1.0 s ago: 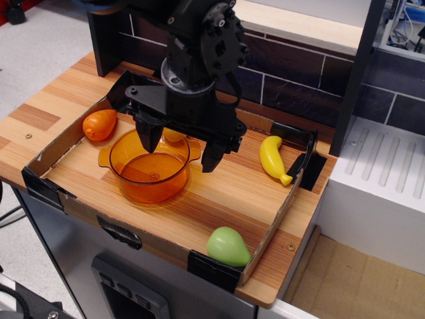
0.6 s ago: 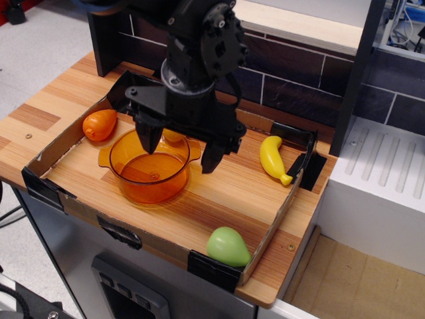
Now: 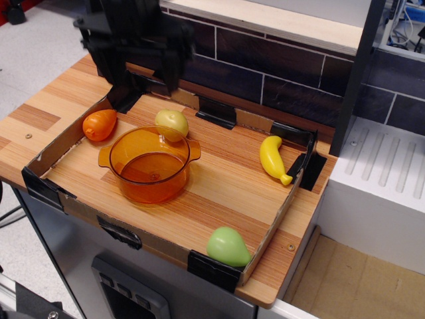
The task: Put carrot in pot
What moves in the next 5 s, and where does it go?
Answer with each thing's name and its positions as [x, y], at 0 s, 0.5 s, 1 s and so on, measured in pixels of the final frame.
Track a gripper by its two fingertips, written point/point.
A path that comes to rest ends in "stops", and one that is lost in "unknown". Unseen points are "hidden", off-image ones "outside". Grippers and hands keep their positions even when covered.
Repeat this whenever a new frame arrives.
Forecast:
orange toy carrot: [100, 125] [100, 125] [100, 125] [100, 125] [107, 124] [115, 124] [116, 123] [113, 121] [114, 75] [136, 115] [157, 176]
black robot gripper: [116, 84]/[172, 91] [81, 92]/[132, 94] [80, 106]/[131, 106] [79, 119]/[129, 118] [82, 129]/[132, 128] [87, 137]/[137, 136] [89, 140]/[136, 138] [93, 138]/[132, 135] [94, 95]/[133, 92] [112, 129]/[156, 127] [116, 157]/[172, 159]

